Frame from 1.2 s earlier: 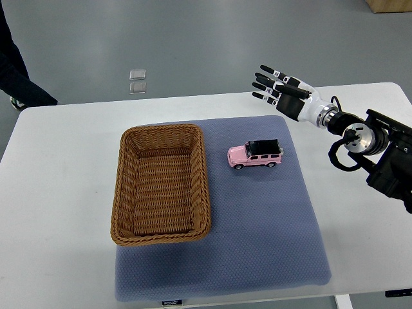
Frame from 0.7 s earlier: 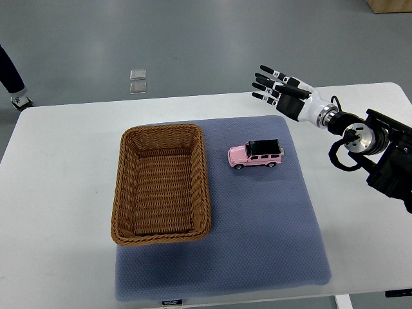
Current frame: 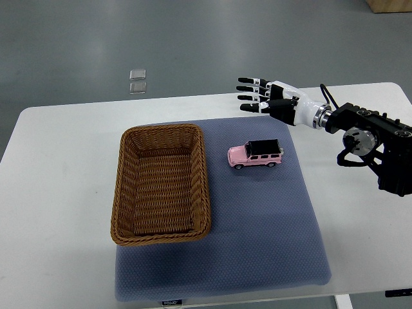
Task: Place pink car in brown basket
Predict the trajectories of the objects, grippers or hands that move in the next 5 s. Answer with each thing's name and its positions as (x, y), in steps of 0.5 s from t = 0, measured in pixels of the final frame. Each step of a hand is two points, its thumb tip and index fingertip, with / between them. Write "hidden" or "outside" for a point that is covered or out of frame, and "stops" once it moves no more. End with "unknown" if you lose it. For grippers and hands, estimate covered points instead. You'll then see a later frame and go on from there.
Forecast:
pink toy car with black roof: (256, 154) (256, 154) (256, 154) (255, 154) (255, 153) (246, 144) (219, 129) (167, 145) (163, 163) (169, 171) (169, 171)
black and white robot hand: (261, 108)/(239, 80) (250, 140)/(230, 105) (253, 152)/(230, 118) (256, 157)/(233, 128) (260, 159)/(240, 135) (254, 153)/(236, 131) (229, 139)/(209, 116) (179, 154)/(156, 131) (177, 167)/(147, 141) (177, 154)/(149, 117) (201, 128)/(181, 93)

